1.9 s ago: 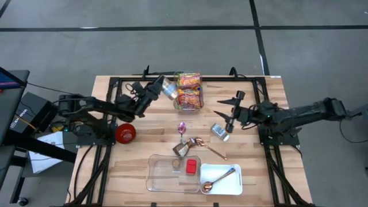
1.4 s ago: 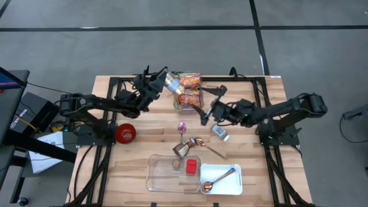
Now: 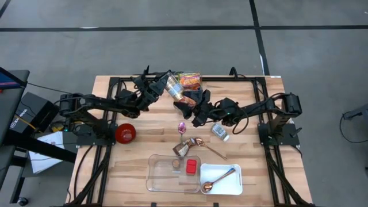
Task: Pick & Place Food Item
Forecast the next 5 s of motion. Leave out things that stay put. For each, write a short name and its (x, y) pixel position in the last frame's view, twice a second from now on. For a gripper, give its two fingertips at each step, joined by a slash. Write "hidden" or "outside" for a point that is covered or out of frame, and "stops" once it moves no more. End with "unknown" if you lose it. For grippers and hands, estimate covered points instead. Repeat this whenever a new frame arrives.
spice jar with gold lid: (174, 87) (174, 86) (174, 87) (175, 88) (175, 89) (180, 81) (185, 81) (193, 96) (204, 118) (206, 138) (193, 156)
robot's left gripper: (171, 71)/(168, 75) (172, 71)/(169, 74) (172, 71)/(169, 74) (172, 72)/(170, 74) (172, 72)/(170, 75) (171, 70)/(169, 74) (154, 64)/(156, 70) (151, 77)/(156, 86) (161, 98)/(162, 110) (165, 112)/(164, 126) (161, 101)/(165, 112)
robot's right gripper: (174, 102)/(183, 92) (176, 94)/(184, 87) (174, 98)/(180, 93) (176, 95)/(181, 92) (176, 96)/(181, 94) (179, 92)/(184, 89) (185, 89)/(191, 80) (194, 102)/(198, 90) (208, 121)/(207, 110) (215, 144)/(211, 132) (197, 160)/(190, 148)

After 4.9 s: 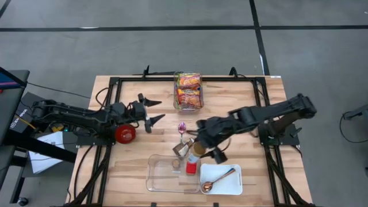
spice jar with gold lid: (196, 152) (182, 170) (183, 179) (188, 182) stops
robot's right gripper: (201, 156)/(195, 144) (187, 173)/(179, 162) (187, 185)/(180, 173) (189, 187)/(185, 175) (190, 187)/(187, 174) (191, 188)/(187, 175) (192, 189)/(188, 177) (194, 192)/(189, 176) (193, 182)/(189, 166) (201, 139)/(203, 125) (216, 134)/(221, 121)

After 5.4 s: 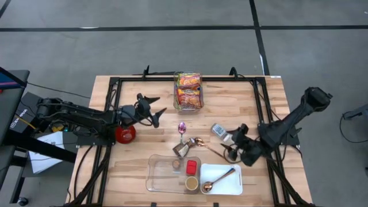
robot's right gripper: (221, 143)/(226, 132) (224, 143)/(231, 133) (224, 141)/(231, 132) (224, 140)/(232, 131) (226, 135)/(234, 127) (226, 137)/(234, 129) (227, 134)/(235, 125) (226, 134)/(232, 124) (224, 134)/(229, 124) (224, 135)/(228, 126) (224, 135)/(226, 129)

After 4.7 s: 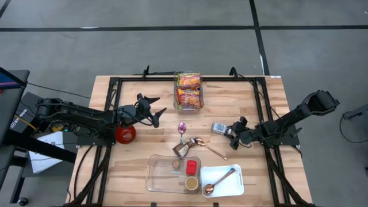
spice bottle with white cap: (221, 129) (220, 130) (216, 129) (222, 130) (229, 130) (227, 130) (226, 131) (224, 132) stops
robot's left gripper: (160, 98)/(167, 107) (161, 98)/(167, 108) (164, 102)/(169, 113) (164, 103)/(168, 112) (162, 107)/(165, 115) stops
robot's right gripper: (224, 134)/(227, 127) (223, 135)/(225, 129) (219, 134)/(221, 128) (222, 131)/(224, 125) (238, 133)/(240, 126) (232, 136)/(233, 129) (229, 135)/(229, 128) (223, 137)/(224, 125) (219, 131)/(222, 119) (222, 136)/(225, 124) (221, 136)/(225, 124)

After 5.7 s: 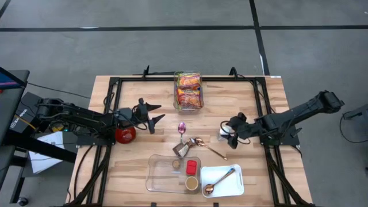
spice bottle with white cap: (223, 133) (222, 133) (222, 132) (216, 131) (196, 143) (186, 167) (179, 180) (177, 180) (180, 179) stops
robot's right gripper: (221, 135)/(226, 124) (221, 134)/(224, 124) (221, 132)/(223, 126) (215, 132)/(216, 125) (199, 146)/(197, 137) (186, 171)/(183, 162) (179, 185)/(176, 176) (176, 185)/(172, 177) (180, 184)/(176, 176) (183, 185)/(178, 178) (184, 186)/(176, 174)

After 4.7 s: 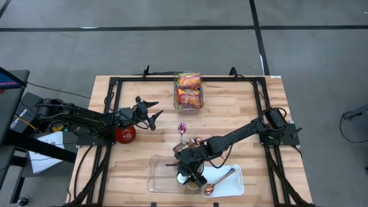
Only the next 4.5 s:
robot's right gripper: (184, 184)/(179, 176) (184, 187)/(175, 174) (185, 178)/(177, 165) (196, 158)/(192, 144) (208, 143)/(208, 130) (210, 144)/(209, 131) (208, 149)/(209, 140) (208, 152)/(210, 143) (211, 145)/(215, 136) (209, 146)/(211, 136)

